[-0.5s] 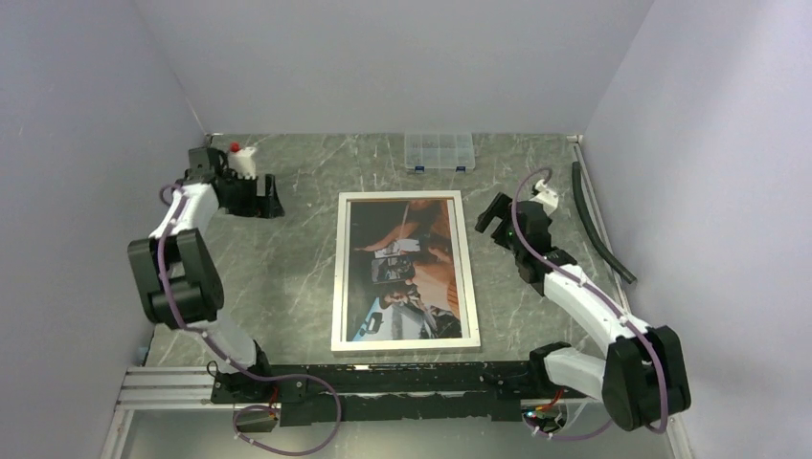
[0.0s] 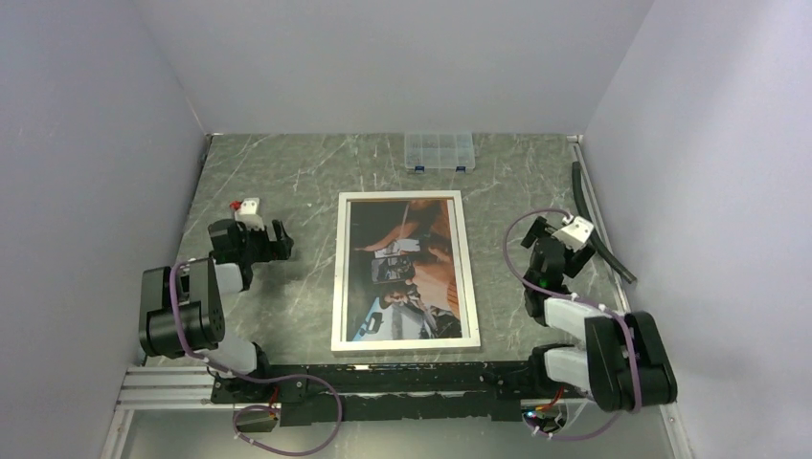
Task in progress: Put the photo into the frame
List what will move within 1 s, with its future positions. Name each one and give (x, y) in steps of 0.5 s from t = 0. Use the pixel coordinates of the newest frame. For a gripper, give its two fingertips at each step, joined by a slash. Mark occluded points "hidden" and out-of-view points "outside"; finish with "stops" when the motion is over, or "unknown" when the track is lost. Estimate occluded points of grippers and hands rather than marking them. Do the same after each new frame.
robot's right gripper: (542, 229)/(575, 247) (528, 220)/(562, 231) (527, 220)/(561, 231)

